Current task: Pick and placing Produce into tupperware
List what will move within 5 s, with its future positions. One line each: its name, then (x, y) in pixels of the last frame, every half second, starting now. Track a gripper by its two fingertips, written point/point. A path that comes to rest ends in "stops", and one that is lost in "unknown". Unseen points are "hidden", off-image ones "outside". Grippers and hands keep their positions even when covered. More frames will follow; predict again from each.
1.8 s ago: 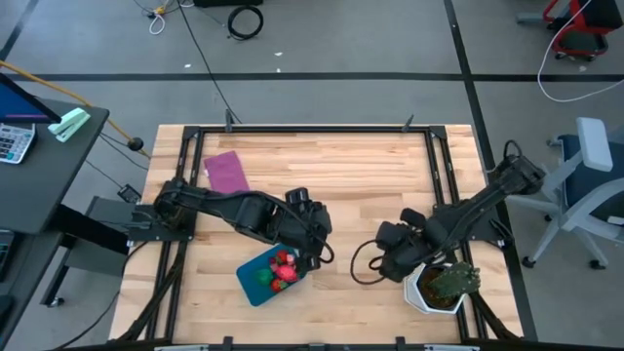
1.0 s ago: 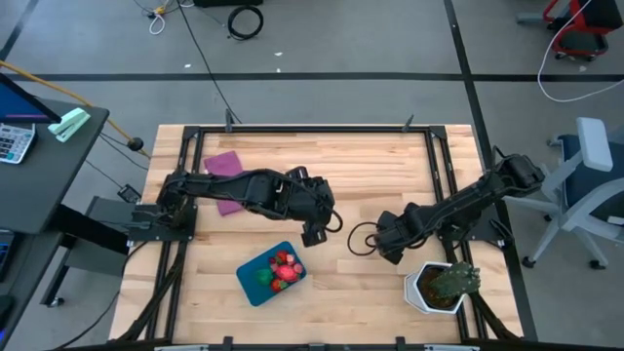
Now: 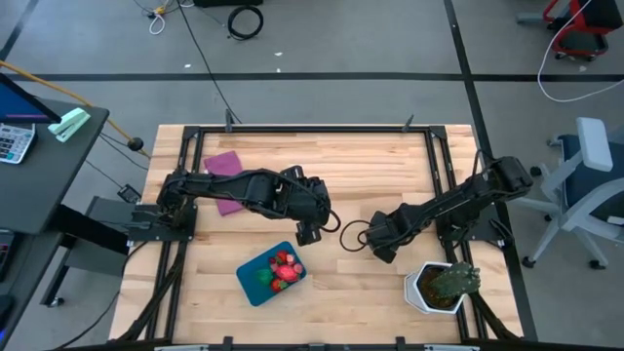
small pink produce piece: (297, 268) (297, 268) (297, 268) (297, 268) hidden hidden (284, 265) stops
robot's left gripper: (311, 194)/(317, 216) (307, 194)/(313, 215) (295, 196)/(299, 218) (282, 197)/(288, 220) (281, 204)/(286, 228) (280, 212)/(284, 236) (246, 195)/(247, 221) (188, 153)/(188, 177) (229, 201)/(223, 224) (238, 232)/(225, 254) (247, 193)/(244, 215)
robot's right gripper: (388, 239)/(393, 232) (371, 239)/(371, 239) (327, 235)/(327, 235) (295, 255)/(295, 255) (273, 269)/(273, 269) (275, 266)/(275, 259) (345, 231)/(345, 221) (391, 227)/(390, 218) (404, 232)/(400, 223) (411, 253)/(405, 244) (413, 229)/(409, 220)

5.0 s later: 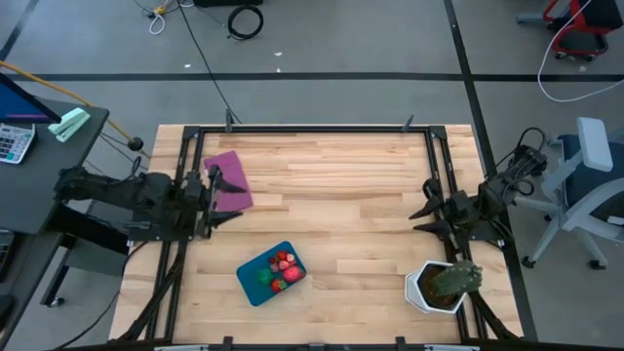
robot's left gripper: (247, 193)/(244, 215) (254, 190)/(249, 212) (259, 179)/(254, 200) (268, 178)/(265, 198) (256, 176)/(253, 196) (241, 184)/(236, 203) (237, 182)/(233, 200) (239, 177)/(238, 194) (243, 182)/(244, 199) stops
robot's right gripper: (413, 229)/(409, 220) (402, 229)/(399, 220) (404, 223)/(400, 214) (395, 224)/(392, 216) stops

